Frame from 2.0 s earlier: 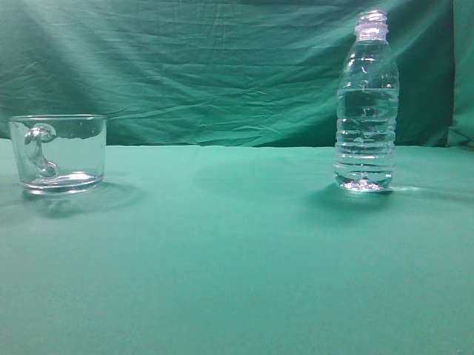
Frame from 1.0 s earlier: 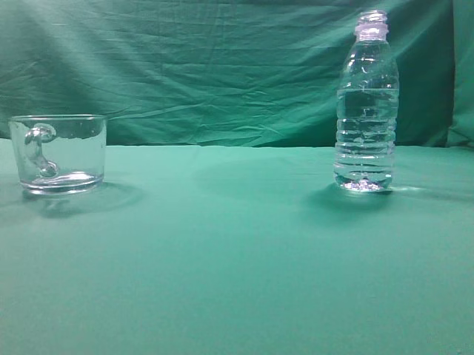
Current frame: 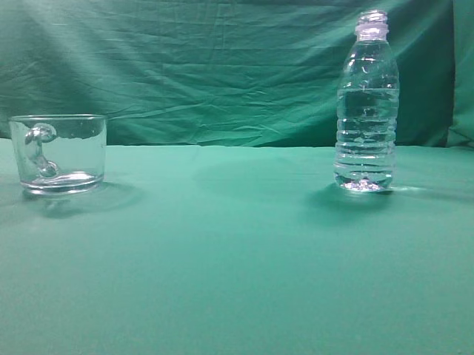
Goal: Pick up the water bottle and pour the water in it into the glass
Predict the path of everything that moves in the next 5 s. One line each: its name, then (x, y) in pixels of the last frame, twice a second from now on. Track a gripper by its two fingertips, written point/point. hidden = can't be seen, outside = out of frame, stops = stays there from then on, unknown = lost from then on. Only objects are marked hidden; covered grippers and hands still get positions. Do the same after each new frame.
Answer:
clear plastic water bottle: (367, 104) (367, 104) (367, 104) (367, 104) (365, 103) (354, 97) (344, 91) (283, 58) (206, 50) (158, 73) (138, 89)
robot's right gripper: outside outside (385, 63)/(444, 77) (340, 121)/(393, 129) (331, 123)/(373, 130) (334, 123)/(366, 128) (323, 125)/(348, 128) (269, 74)/(289, 68) (190, 79)/(208, 69) (149, 100)/(163, 84) (144, 118)/(148, 96)

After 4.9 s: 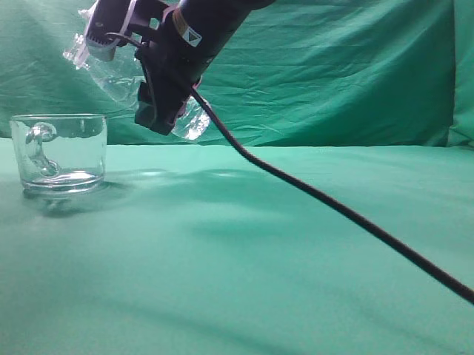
clear plastic water bottle: (139, 89) (135, 89) (141, 90) (146, 90) (151, 89) (173, 61) (194, 32) (216, 3) (381, 0) (365, 0) (358, 22)
robot's right gripper: (145, 118)/(150, 97) (144, 118)/(141, 95) (154, 118)/(148, 95) (161, 116)/(153, 93) (164, 115)/(157, 92) (163, 115)/(158, 92) (151, 107)/(169, 95) (198, 20)/(225, 21) (366, 19)/(392, 21) (346, 28)/(368, 32) (334, 47)/(357, 52)

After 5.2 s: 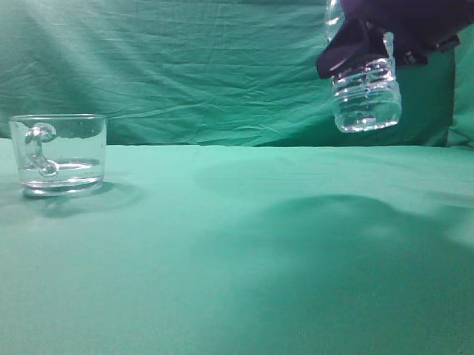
clear plastic water bottle: (358, 38) (348, 93) (345, 104) stops
robot's right gripper: (334, 74)/(355, 78) (320, 127)/(338, 128) (314, 126)/(337, 127) (315, 91)/(352, 98) outside outside stops

